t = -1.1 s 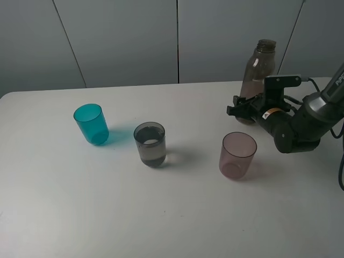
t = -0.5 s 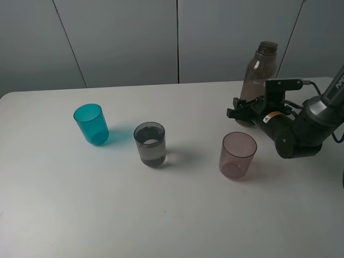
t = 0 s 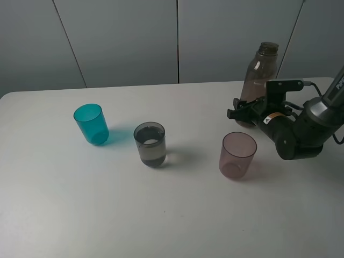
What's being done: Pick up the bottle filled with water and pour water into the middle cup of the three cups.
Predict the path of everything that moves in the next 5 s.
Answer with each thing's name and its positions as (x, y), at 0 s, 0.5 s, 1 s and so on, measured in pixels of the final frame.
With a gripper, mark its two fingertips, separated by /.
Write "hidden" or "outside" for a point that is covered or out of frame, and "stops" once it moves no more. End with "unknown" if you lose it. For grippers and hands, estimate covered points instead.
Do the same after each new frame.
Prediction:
black robot gripper: (236, 103)/(259, 101) (231, 107)/(262, 101) (231, 109)/(263, 101) (233, 113)/(265, 103) (238, 111)/(271, 102) (248, 107)/(280, 97) (270, 101)/(289, 91) (312, 96)/(314, 86) outside outside outside

